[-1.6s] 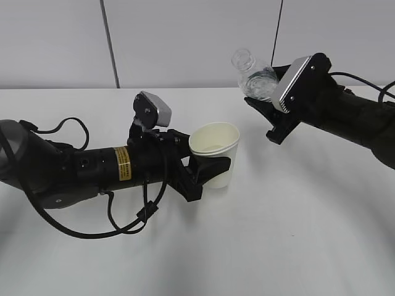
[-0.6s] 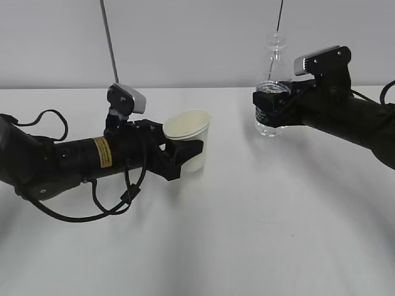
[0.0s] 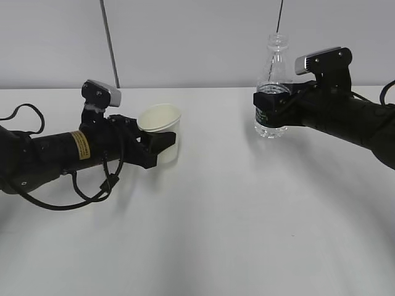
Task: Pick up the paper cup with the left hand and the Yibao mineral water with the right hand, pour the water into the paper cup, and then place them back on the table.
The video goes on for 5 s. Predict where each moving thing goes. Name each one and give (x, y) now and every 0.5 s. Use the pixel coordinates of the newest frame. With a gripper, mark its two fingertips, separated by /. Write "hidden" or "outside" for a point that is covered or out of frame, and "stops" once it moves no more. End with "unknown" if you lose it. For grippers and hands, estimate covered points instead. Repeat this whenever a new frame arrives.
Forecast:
white paper cup: (160, 133) (143, 127) (125, 122) (119, 121) (120, 127) stops
clear water bottle with green label: (273, 89) (273, 89) (273, 89) (273, 89) (273, 89) (273, 89) (273, 89) (271, 93) (268, 102) (264, 108) (265, 109)
robot's left gripper: (159, 129)/(173, 137) (129, 120)/(144, 127) (120, 118)/(135, 125) (113, 115)/(130, 121) (117, 125)/(133, 131) (114, 124)/(136, 132) (112, 114)/(135, 122) (107, 101)/(131, 110) (104, 88)/(129, 97) (102, 82)/(127, 92) (103, 83)/(128, 92)
robot's right gripper: (257, 98)/(277, 91) (257, 98)/(277, 91) (257, 98)/(277, 91) (257, 98)/(277, 91) (257, 98)/(277, 91) (257, 98)/(277, 91) (257, 98)/(277, 91) (257, 98)/(277, 91) (250, 109)/(268, 102) (248, 117)/(267, 111) (250, 116)/(268, 108)

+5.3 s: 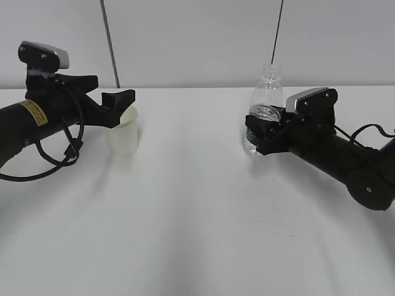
clear water bottle with green label: (264, 113) (263, 119) (261, 121) stops
robot's left gripper: (105, 84)/(130, 93) (105, 84)/(130, 94) (105, 84)/(130, 94) (105, 84)/(130, 93) (105, 84)/(130, 93) (105, 84)/(130, 93) (105, 82)/(129, 92) (98, 64)/(124, 74) (62, 40)/(93, 47) (6, 83)/(41, 86) outside/(15, 166)
robot's right gripper: (249, 120)/(268, 112) (249, 125)/(268, 118) (244, 130)/(263, 121) (242, 131)/(265, 120) (243, 123)/(267, 112) (246, 109)/(271, 98) (249, 87)/(275, 76) (261, 60)/(289, 49) (303, 29)/(337, 19) (353, 53)/(394, 46) (393, 88)/outside

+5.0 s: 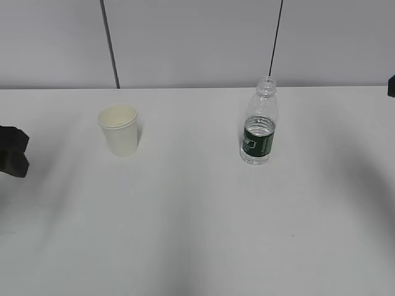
robot's left gripper: outside/(15, 166) outside outside outside outside outside stops
robot's right gripper: (393, 88)/outside outside outside outside outside stops

